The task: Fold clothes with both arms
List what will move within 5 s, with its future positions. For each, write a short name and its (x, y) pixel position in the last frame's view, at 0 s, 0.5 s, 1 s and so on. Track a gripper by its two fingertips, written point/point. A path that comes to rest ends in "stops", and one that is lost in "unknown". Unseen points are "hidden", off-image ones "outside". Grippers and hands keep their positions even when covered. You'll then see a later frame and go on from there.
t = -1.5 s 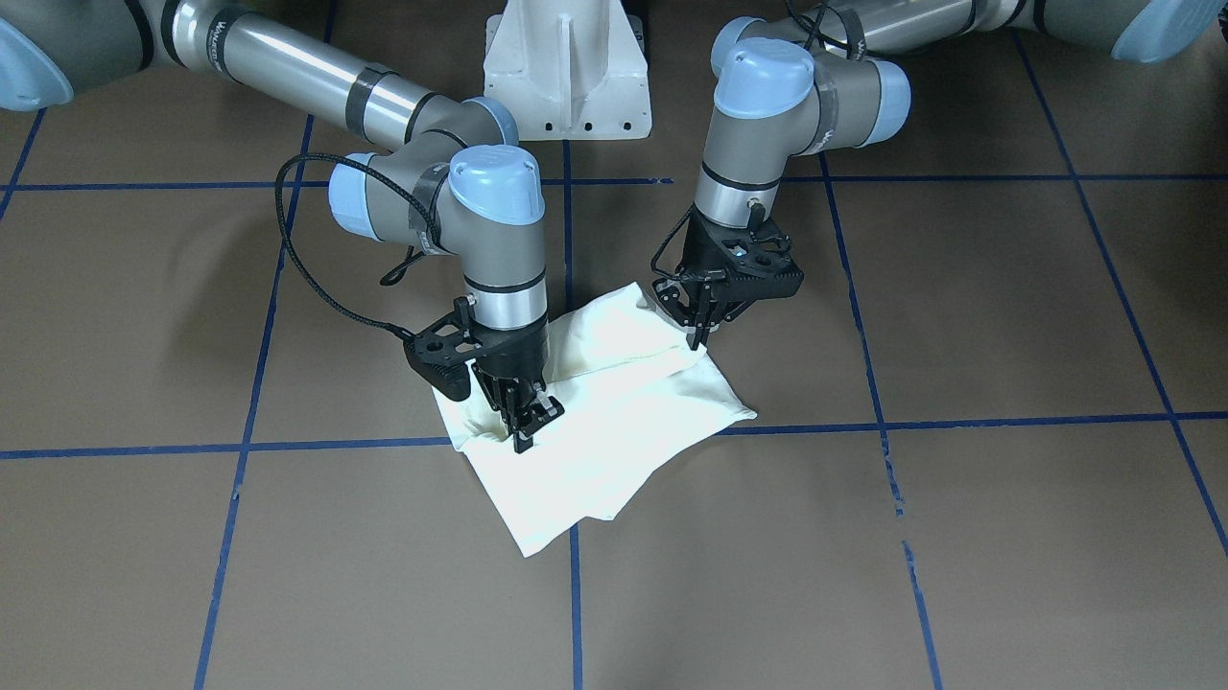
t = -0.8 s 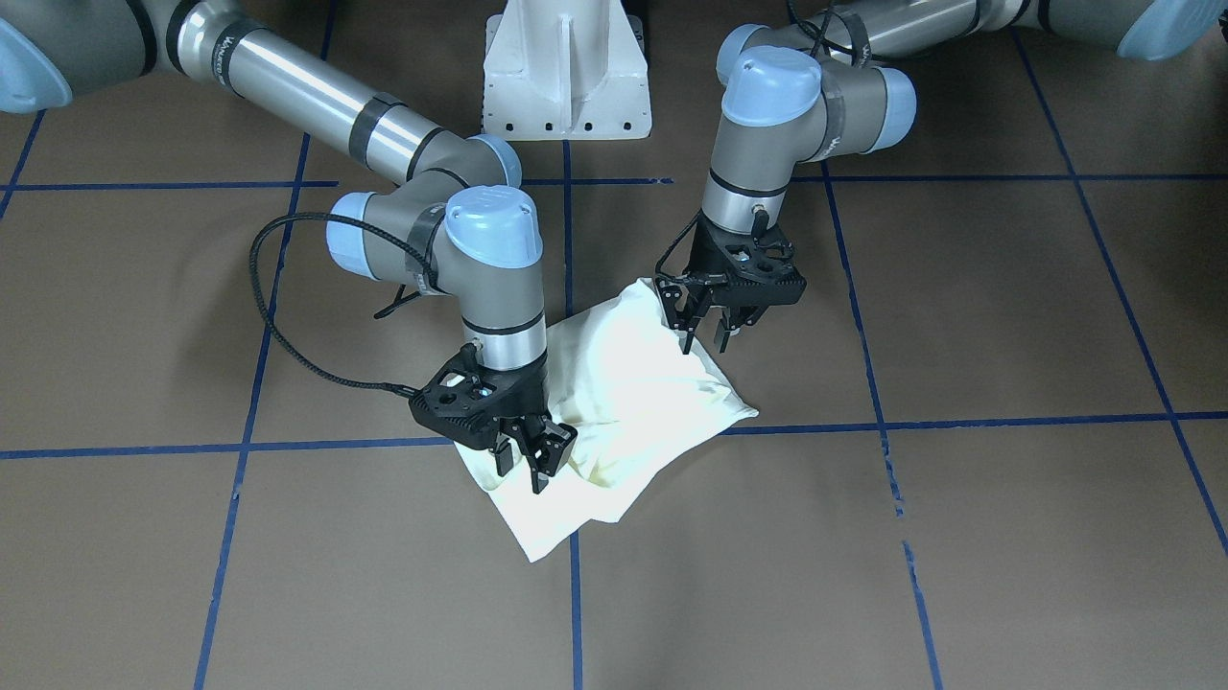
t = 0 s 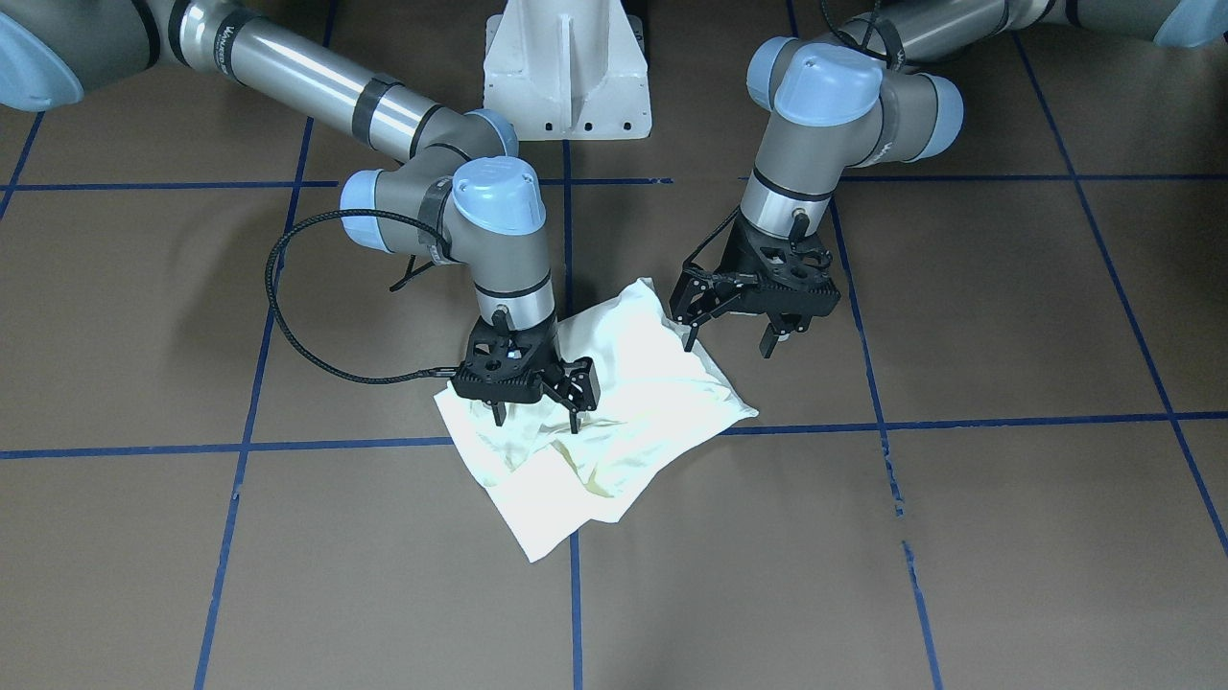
robot's left gripper: (760, 355)/(688, 349) (760, 355)/(689, 348) (760, 354)/(688, 347) (757, 353)/(686, 346) (726, 338)/(658, 323) (686, 302)/(626, 280) (661, 290)/(608, 272) (653, 290)/(601, 272) (655, 310)/(604, 291) (664, 324)/(612, 305) (667, 327)/(613, 307)
robot's right gripper: (573, 430)/(505, 423) (560, 426)/(490, 427) (537, 469)/(466, 466) (504, 544)/(426, 533) (465, 592)/(379, 574) (457, 575)/(371, 559) stops

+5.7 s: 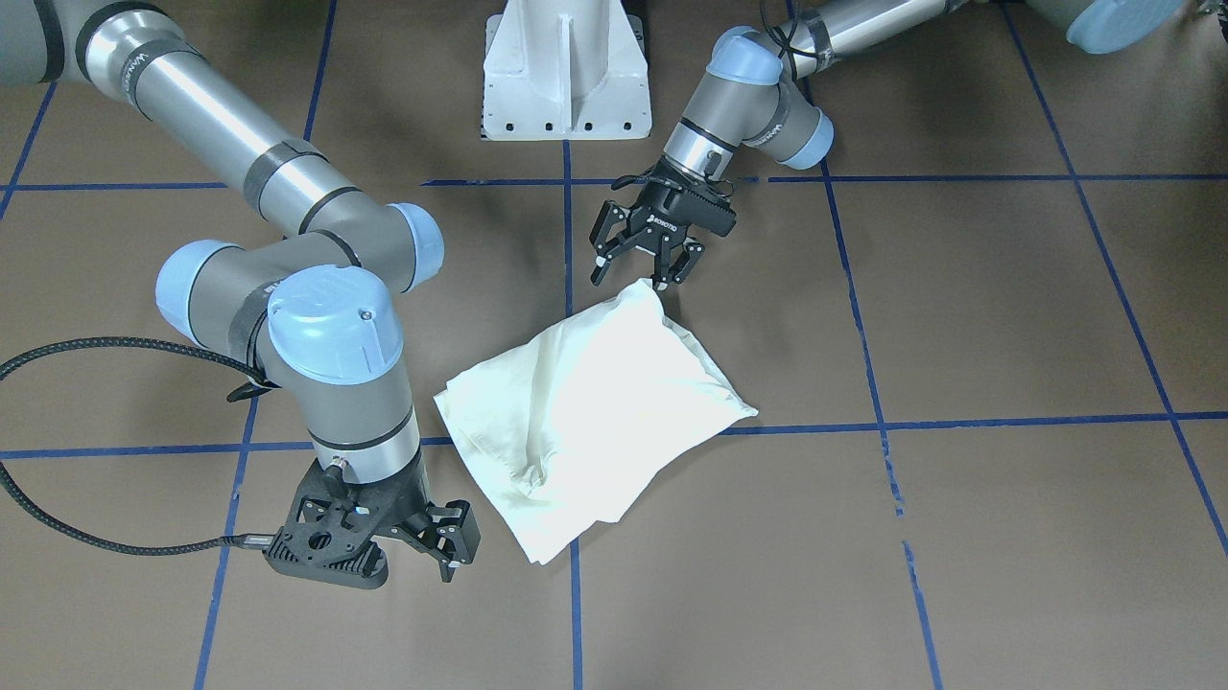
white cloth: (593, 416) (588, 416) (612, 424) (639, 434) (652, 437) (657, 436) stops
robot's left gripper: (640, 302)/(592, 282) (615, 293)/(611, 292) (645, 294)/(642, 292) (724, 354)/(720, 352) (767, 378)/(764, 376) (788, 386)/(772, 376) (831, 414)/(773, 374) (808, 424)/(753, 371) (770, 392)/(725, 335) (774, 396)/(731, 344) (783, 400)/(740, 350)

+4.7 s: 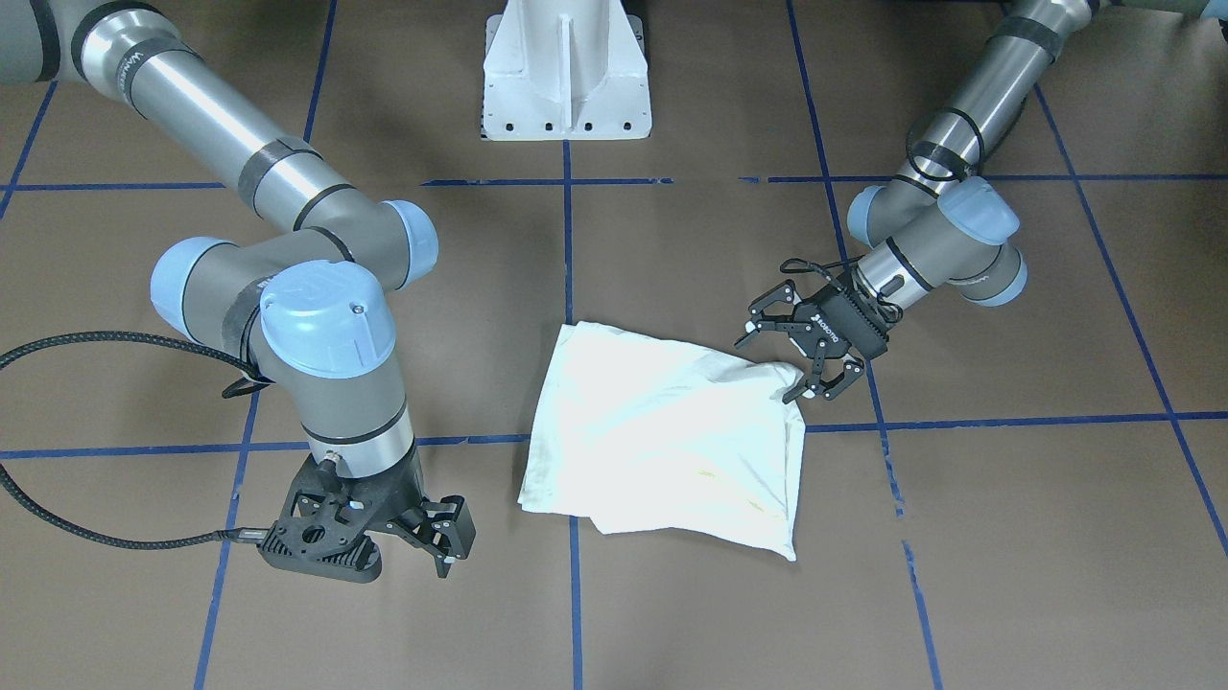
robot's left gripper: (779, 399)/(736, 348) (785, 400)/(741, 351) (790, 403)/(744, 360) (871, 433)/(814, 396) (1037, 451)/(960, 415) outside/(1218, 416) outside outside outside stops
robot's right gripper: (443, 569)/(359, 554) (443, 566)/(358, 552) (449, 553)/(365, 542) (401, 535)/(313, 531) (178, 496)/(72, 509) outside outside outside outside outside outside

